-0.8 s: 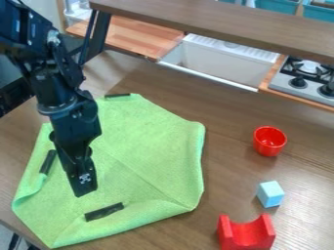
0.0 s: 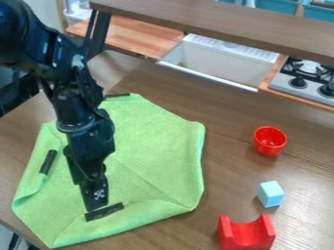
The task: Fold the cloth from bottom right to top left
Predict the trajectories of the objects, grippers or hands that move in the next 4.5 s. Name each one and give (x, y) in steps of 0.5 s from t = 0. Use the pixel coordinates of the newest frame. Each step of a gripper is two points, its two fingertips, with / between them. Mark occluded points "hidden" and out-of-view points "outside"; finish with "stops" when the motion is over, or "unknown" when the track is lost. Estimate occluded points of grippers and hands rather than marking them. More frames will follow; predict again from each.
green cloth with black tape: (113, 167) (113, 167) (113, 167) (113, 167) (113, 166) (111, 161) (109, 151) (115, 143) (120, 136) (125, 129)
black robot gripper: (98, 208)/(89, 194) (104, 216)/(95, 202) (107, 217)/(98, 206) (110, 216)/(100, 208) (111, 216)/(101, 209) (100, 186)/(93, 182) (90, 137)/(83, 136) (108, 103)/(100, 102) (113, 96)/(102, 92) (118, 89)/(104, 83)

